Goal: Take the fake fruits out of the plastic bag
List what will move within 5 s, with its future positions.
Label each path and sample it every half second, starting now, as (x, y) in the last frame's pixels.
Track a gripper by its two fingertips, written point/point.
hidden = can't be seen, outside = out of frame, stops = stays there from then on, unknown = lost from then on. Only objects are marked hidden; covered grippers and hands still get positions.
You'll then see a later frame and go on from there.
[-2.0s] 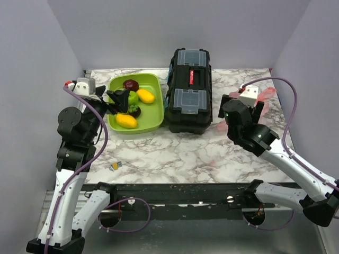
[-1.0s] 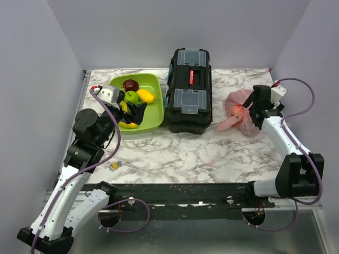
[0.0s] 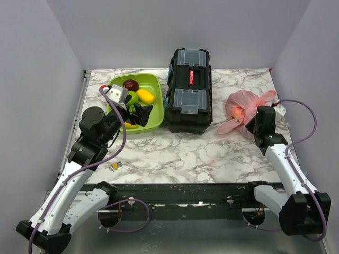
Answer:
pink plastic bag of fruit: (245, 112) (244, 113) (243, 117) (241, 123) (216, 142) (193, 165) (179, 160) (176, 159) stops
robot's left gripper: (132, 96)/(152, 105) (134, 97)/(154, 106) (137, 98)/(156, 109) (139, 99)/(158, 109) (143, 100)/(161, 110) (151, 103)/(167, 115) (145, 101)/(163, 113) (158, 107)/(173, 118) (173, 142)/(184, 153) (175, 148)/(183, 155) (177, 147)/(177, 147)
robot's right gripper: (251, 123)/(254, 125) (245, 116)/(258, 125) (250, 116)/(255, 119) (246, 126)/(246, 126) (220, 142)/(220, 142) (193, 165)/(193, 165) (169, 160)/(169, 160) (192, 163)/(198, 162) (189, 161)/(196, 159) (188, 159)/(196, 158) (185, 156)/(188, 156)

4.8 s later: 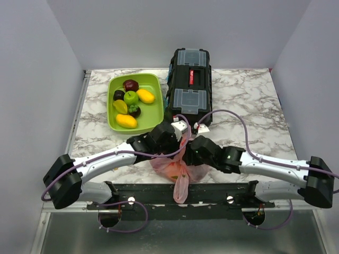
pink plastic bag of fruit: (178, 160) (176, 155) (177, 155) (177, 156) (177, 157) (178, 156) (180, 152) (179, 154) (179, 155) (182, 154) (185, 154)
robot's left gripper: (179, 150)/(180, 151) (165, 138)/(165, 138) (159, 138)/(162, 139) (172, 133)/(183, 143) (172, 142)/(178, 148) (173, 141)/(174, 141) (160, 135)/(160, 135) (170, 139)/(170, 139) (170, 140)/(170, 140) (162, 135)/(162, 135) (158, 131)/(169, 136)
robot's right gripper: (183, 158)/(191, 156) (192, 153)/(192, 153) (201, 154)/(201, 154) (202, 154)/(202, 154) (202, 154)/(202, 154) (202, 154)/(202, 154) (208, 151)/(209, 151) (193, 144)/(201, 141) (182, 152)/(189, 148) (200, 148)/(201, 147) (206, 149)/(207, 149)

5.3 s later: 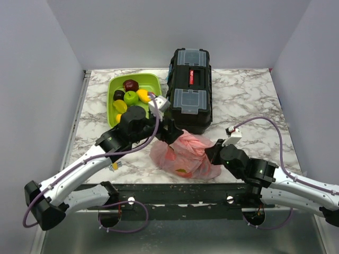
pink plastic bag of fruit: (185, 155) (186, 156) (185, 154) (185, 150) (186, 152) (186, 153) (186, 153) (187, 154) (186, 153) (182, 144) (179, 127)
robot's left gripper: (171, 122)/(183, 132) (180, 132)/(190, 141) (177, 130)/(180, 132) (160, 121)/(160, 121) (160, 129)/(160, 129) (162, 131)/(162, 131) (158, 133)/(162, 134) (161, 117)/(177, 132) (177, 120)/(184, 127) (152, 101)/(153, 101) (131, 91)/(131, 91)
robot's right gripper: (206, 150)/(206, 150) (206, 149)/(207, 149) (206, 150)/(206, 150) (209, 147)/(210, 147) (205, 146)/(214, 146) (194, 135)/(210, 133) (199, 132)/(202, 131) (198, 130)/(199, 130) (198, 132)/(199, 131) (208, 119)/(209, 119) (222, 98)/(223, 98)

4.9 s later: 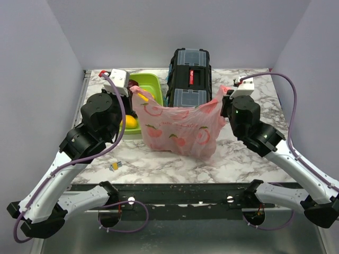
pink plastic bag of fruit: (179, 126) (180, 133) (181, 140) (180, 141) (179, 147) (172, 156) (173, 156) (166, 159) (168, 162) (170, 163) (178, 153)
robot's left gripper: (131, 90)/(131, 90) (139, 110)/(139, 110) (141, 112)/(141, 112) (141, 113)/(141, 113) (141, 117)/(141, 117) (129, 140)/(135, 140) (128, 132)/(144, 145) (153, 154)/(162, 163) (146, 148)/(160, 150) (157, 152)/(160, 151) (177, 132)/(177, 132)
robot's right gripper: (223, 98)/(224, 98) (211, 116)/(223, 114) (189, 111)/(197, 108) (174, 128)/(178, 127) (190, 153)/(194, 153) (182, 175)/(187, 175) (162, 163)/(169, 161) (152, 160)/(160, 158) (164, 173)/(169, 172) (179, 184)/(179, 184) (187, 171)/(190, 169)

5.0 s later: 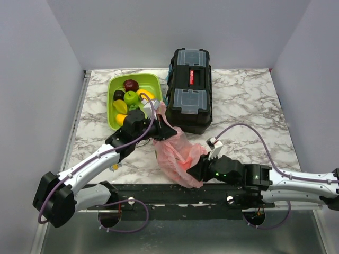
pink plastic bag of fruit: (178, 153) (177, 160) (175, 160) (173, 161) (172, 161) (168, 161) (166, 161) (167, 159) (167, 161) (167, 162) (164, 161)
robot's left gripper: (177, 132)/(177, 132) (174, 134)/(174, 135) (172, 134)/(172, 134) (176, 127)/(176, 127) (174, 122)/(174, 122) (169, 121)/(169, 121) (169, 121)/(169, 121) (165, 122)/(165, 122) (166, 122)/(166, 122) (167, 122)/(167, 122) (162, 124)/(169, 125)
robot's right gripper: (187, 170)/(190, 169) (189, 152)/(206, 148) (180, 169)/(184, 166) (159, 181)/(159, 181) (144, 196)/(147, 188) (161, 189)/(166, 176) (159, 190)/(160, 188) (151, 195)/(154, 191) (154, 180)/(167, 165) (158, 166)/(174, 159) (167, 156)/(167, 156)

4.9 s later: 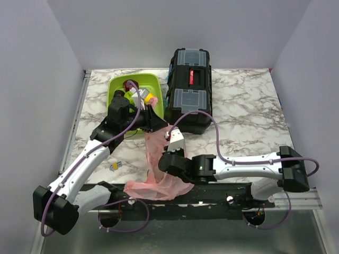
pink plastic bag of fruit: (165, 162) (163, 157) (163, 157) (178, 153) (182, 157) (181, 158) (180, 159) stops
robot's left gripper: (165, 123)/(167, 123) (145, 130)/(157, 139) (159, 146)/(163, 149) (166, 148)/(170, 149) (161, 151)/(168, 153) (158, 143)/(167, 148) (163, 141)/(171, 147) (166, 141)/(175, 144) (156, 144)/(167, 148) (152, 141)/(162, 151) (165, 151)/(170, 164)
robot's right gripper: (165, 157)/(166, 157) (173, 153)/(173, 153) (175, 152)/(175, 152) (199, 127)/(199, 127) (200, 142)/(200, 142) (185, 148)/(196, 143) (173, 166)/(181, 157) (171, 168)/(181, 160) (163, 172)/(165, 170) (159, 173)/(169, 165) (180, 163)/(193, 158)

